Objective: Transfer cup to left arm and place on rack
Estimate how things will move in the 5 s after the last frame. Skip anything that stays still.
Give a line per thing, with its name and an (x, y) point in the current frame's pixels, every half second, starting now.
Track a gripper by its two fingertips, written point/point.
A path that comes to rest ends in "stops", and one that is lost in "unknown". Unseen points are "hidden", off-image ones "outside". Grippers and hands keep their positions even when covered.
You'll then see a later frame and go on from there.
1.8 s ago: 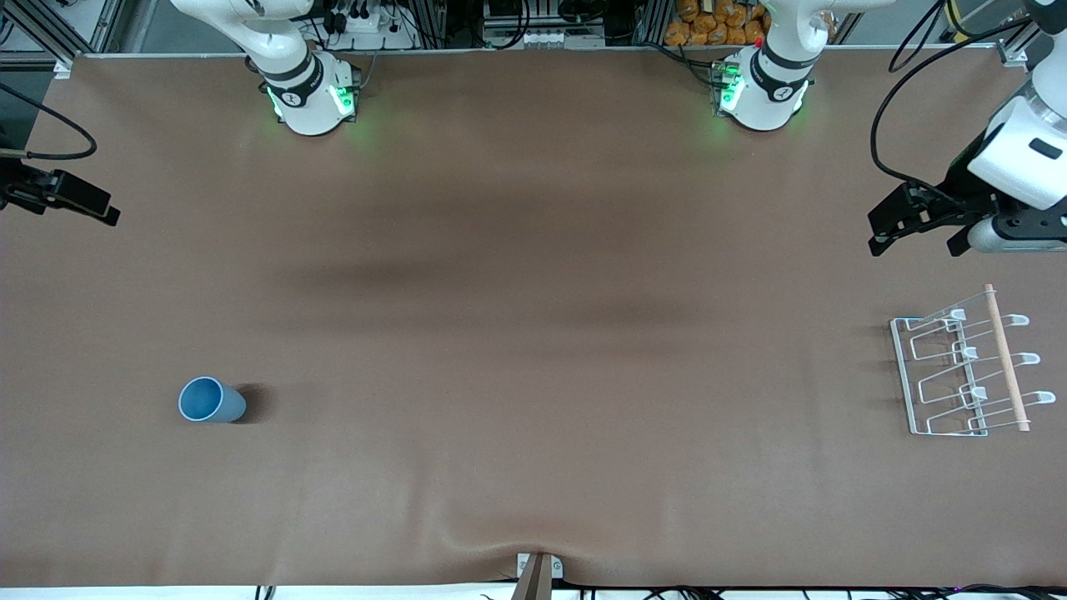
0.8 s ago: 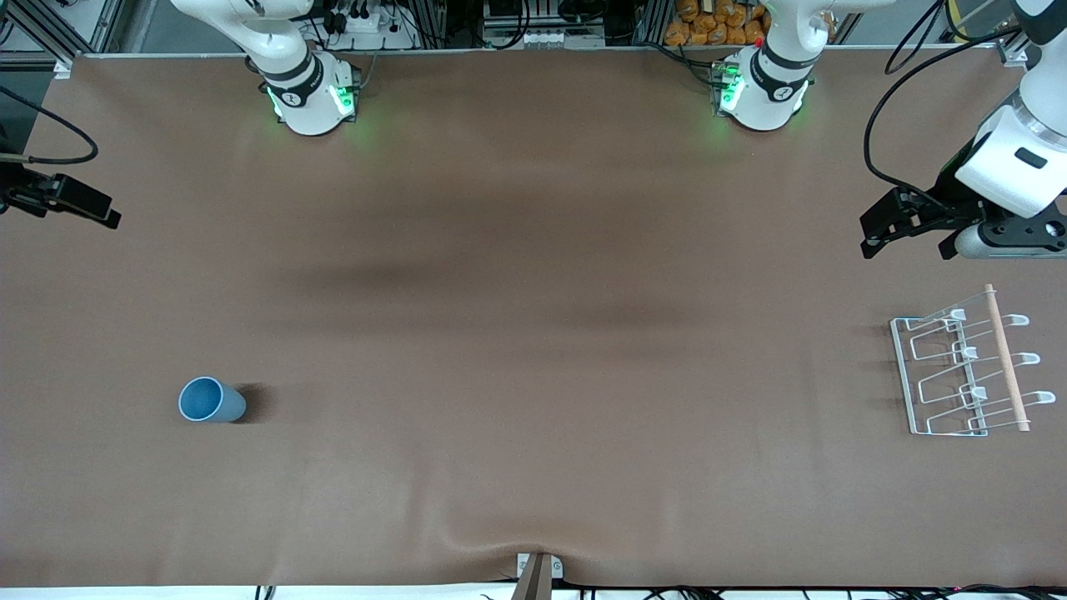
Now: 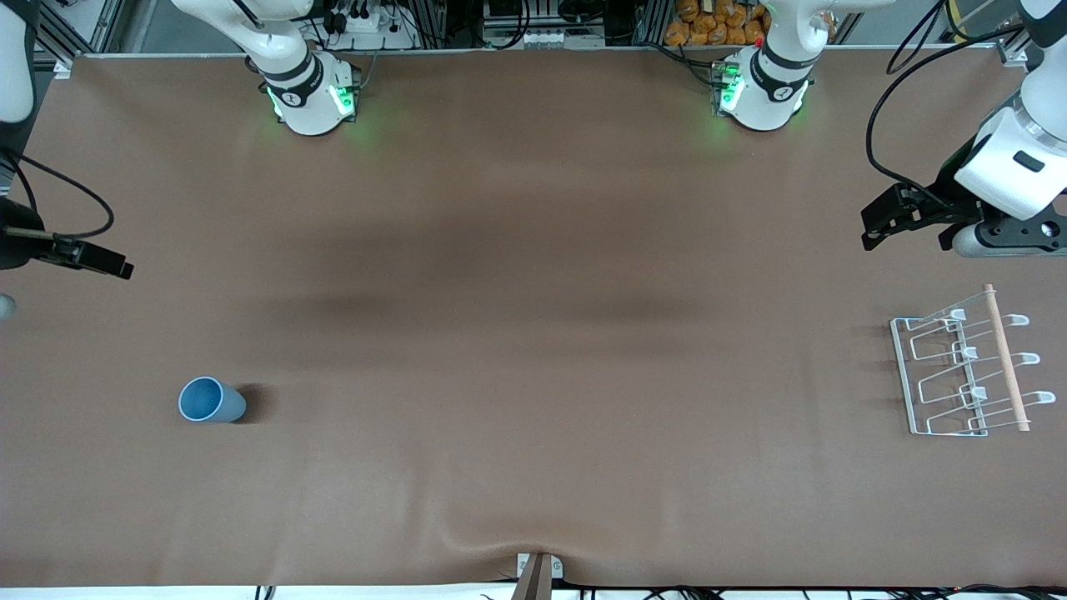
blue plastic cup: (212, 400) (212, 400) (212, 400) (212, 400) (212, 400) (212, 400) (212, 399) (223, 395) (281, 378) (338, 361) (402, 342)
robot's left gripper: (868, 245)/(938, 244) (867, 244)/(937, 244) (866, 245)/(936, 245) (865, 246)/(934, 246) (860, 249)/(929, 249) (855, 249)/(924, 250) (855, 250)/(923, 250) (854, 250)/(923, 250) (850, 250)/(917, 251) (828, 248)/(882, 247) (789, 257)/(818, 238)
robot's right gripper: (67, 260)/(128, 273) (79, 286)/(137, 299) (103, 329)/(156, 342) (108, 377)/(156, 392) (124, 397)/(170, 411) (149, 388)/(192, 402) (173, 380)/(207, 392) (194, 386)/(198, 388) (206, 379)/(208, 380) (269, 357)/(270, 358) (382, 334)/(384, 335)

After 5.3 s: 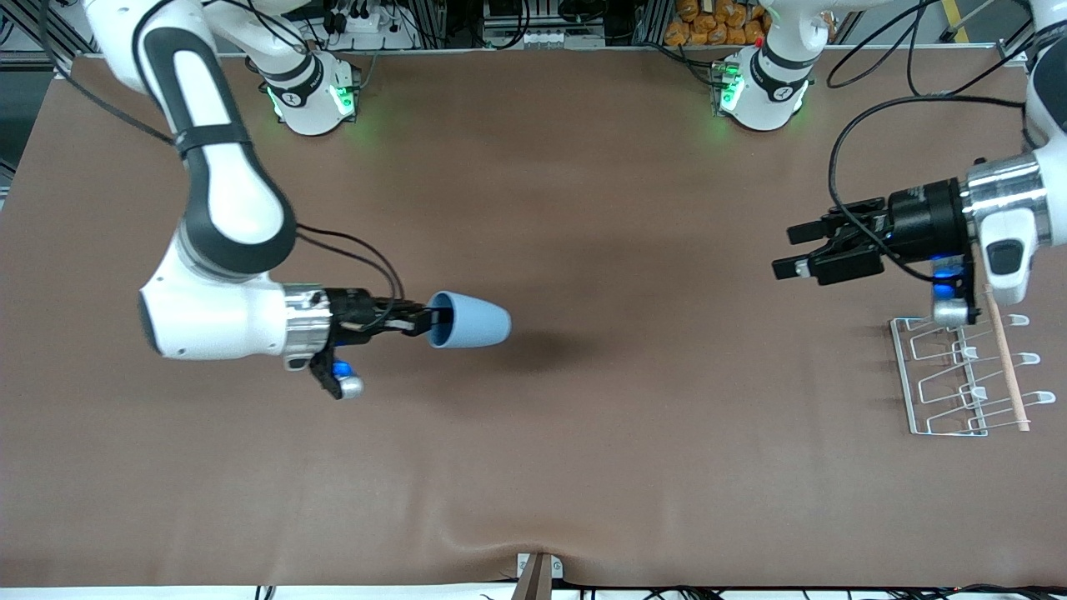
blue plastic cup: (469, 322) (557, 311) (614, 293) (625, 277) (639, 262) (646, 255) (653, 250) (652, 252) (659, 256) (684, 266) (725, 273)
robot's left gripper: (775, 270)/(788, 237) (713, 301)/(716, 243) (654, 289)/(665, 229) (668, 295)/(679, 237) (679, 304)/(686, 243) (669, 303)/(677, 242) (655, 295)/(664, 245) (653, 291)/(661, 248) (658, 294)/(666, 251) (683, 305)/(694, 266) (723, 311)/(745, 280)
robot's right gripper: (449, 313)/(451, 314) (552, 301)/(554, 302) (598, 284)/(599, 285) (606, 269)/(608, 269) (621, 253)/(623, 254) (629, 246)/(631, 247) (637, 244)/(639, 245) (636, 245)/(638, 246) (627, 239)/(647, 246) (603, 240)/(633, 251) (554, 271)/(579, 286)

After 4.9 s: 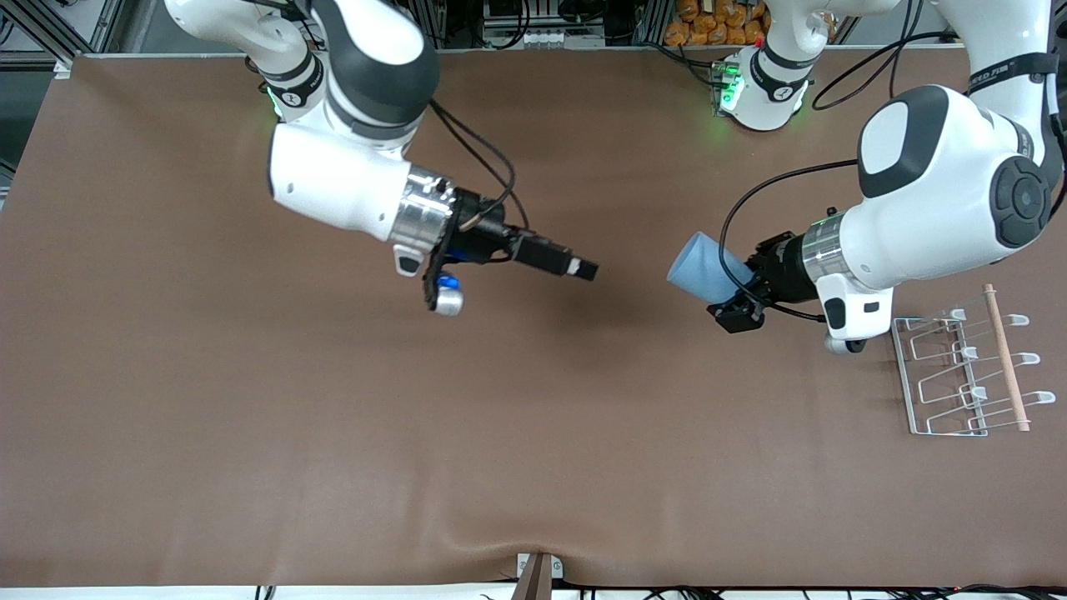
blue plastic cup: (710, 272) (762, 278) (831, 296) (880, 321) (975, 319) (1026, 307) (1016, 304) (999, 308) (994, 313) (987, 318) (980, 321)
robot's left gripper: (712, 311)/(731, 277) (759, 317)/(790, 292) (829, 337)/(867, 315) (873, 360)/(914, 343) (970, 345)/(1018, 331) (1028, 333)/outside (992, 331)/(1040, 318) (982, 332)/(1027, 318) (985, 342)/(1030, 327) (979, 344)/(1022, 329) (969, 346)/(1011, 332)
robot's right gripper: (569, 260)/(594, 275) (520, 285)/(550, 299) (434, 286)/(474, 298) (355, 288)/(402, 292) (239, 268)/(296, 267) (81, 230)/(144, 227) (54, 188)/(120, 195) stops

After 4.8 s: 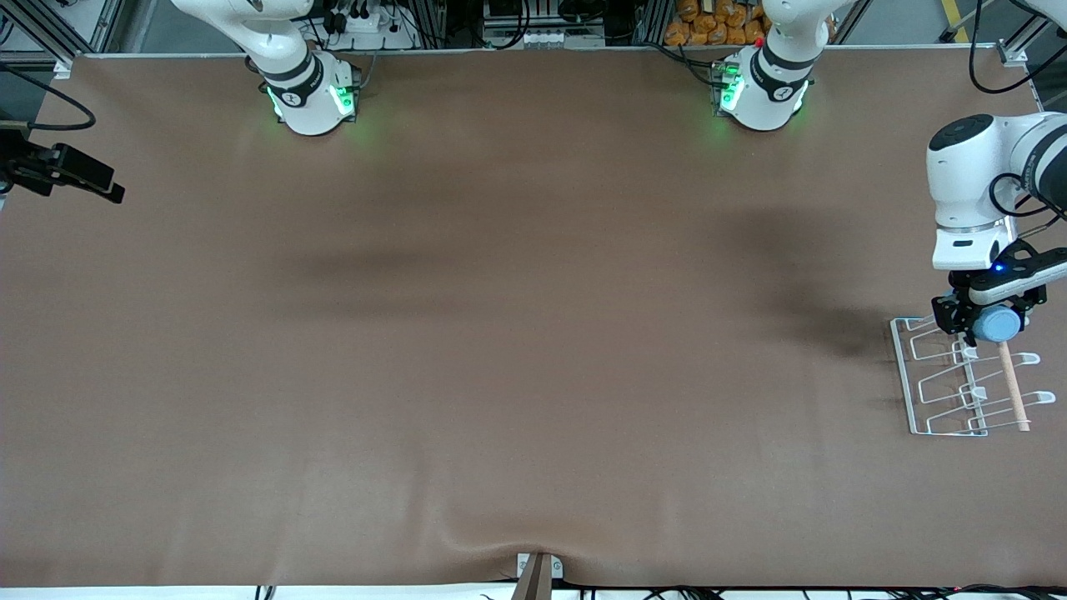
blue plastic cup: (984, 320) (975, 322) (959, 324) (939, 327) stops
robot's left gripper: (973, 345)/(1015, 331) (965, 346)/(1006, 332) (956, 345)/(1015, 327) (969, 352)/(1031, 334) (967, 363)/(1028, 345) (959, 365)/(1019, 348) (958, 366)/(1018, 349) (946, 373)/(1004, 357) (947, 385)/(1007, 370) (959, 394)/(1022, 378) (942, 390)/(1007, 371)

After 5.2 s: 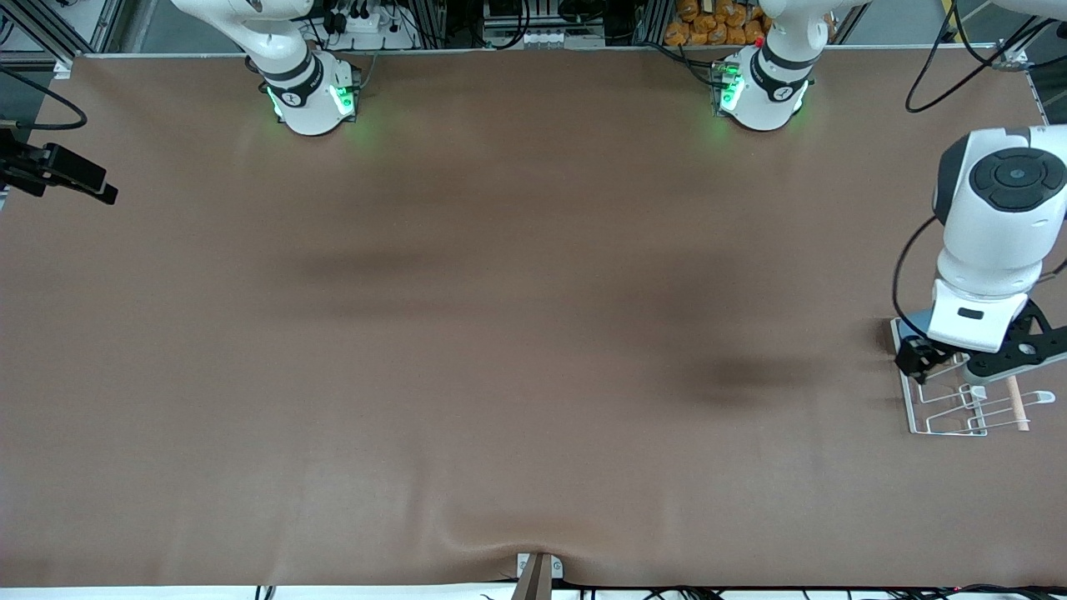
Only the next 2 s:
robot's left gripper: (921, 380)/(984, 359) (862, 343)/(923, 323) (852, 312)/(914, 309) (878, 288)/(945, 287) (874, 266)/(942, 266)

